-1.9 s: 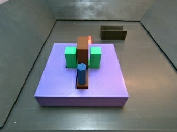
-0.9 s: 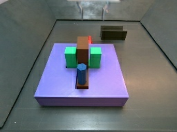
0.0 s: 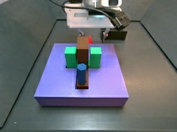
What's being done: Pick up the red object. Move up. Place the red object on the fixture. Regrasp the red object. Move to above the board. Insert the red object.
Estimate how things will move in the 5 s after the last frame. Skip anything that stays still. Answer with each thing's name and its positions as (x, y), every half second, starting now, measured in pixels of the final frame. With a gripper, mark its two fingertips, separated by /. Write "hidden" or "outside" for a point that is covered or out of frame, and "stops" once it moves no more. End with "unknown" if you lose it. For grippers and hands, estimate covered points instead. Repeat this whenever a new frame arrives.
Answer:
red peg: (90, 42) (90, 42) (90, 42) (91, 42) (91, 41) (92, 40) (92, 36) (94, 30) (100, 25) (109, 23) (118, 19)
gripper: (103, 41)/(84, 41) (101, 46)/(83, 46) (100, 48)/(82, 47) (95, 48)/(87, 48) (94, 48)/(86, 48) (96, 47)/(88, 47) (96, 44)/(87, 44) (97, 34)/(88, 35) (105, 28)/(96, 29) (117, 26)/(108, 27) (129, 19)/(120, 20)

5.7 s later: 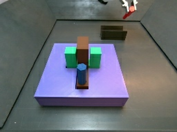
red peg: (129, 13) (122, 24) (114, 26) (113, 29) stops
gripper: (136, 10)/(127, 12) (129, 22)/(120, 24) (118, 24)/(110, 26) (119, 27)/(111, 28) (118, 28)/(110, 29) (126, 22)/(107, 25) (126, 17)/(107, 22) (131, 14)/(112, 19) (133, 11)/(113, 14) (132, 15)/(112, 16) (131, 20)/(111, 20)

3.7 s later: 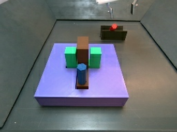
gripper: (132, 13)/(113, 17) (134, 11)/(114, 14) (132, 16)/(112, 17) (131, 22)/(112, 21) (127, 22)/(109, 22) (124, 27)/(106, 27) (121, 29)/(104, 28) (117, 29)/(106, 28) (115, 28)/(108, 28) (117, 27)/(109, 27) (119, 28)/(111, 28)

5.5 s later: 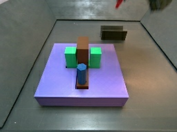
red peg: (120, 2) hidden hidden hidden hidden hidden (92, 8) (90, 18) (87, 28) (84, 33) (82, 34)
gripper: outside outside outside outside outside outside (98, 3)/(84, 3) (93, 24)/(81, 25) (93, 28)/(81, 28) (91, 29)/(80, 29) (86, 29)/(75, 29)

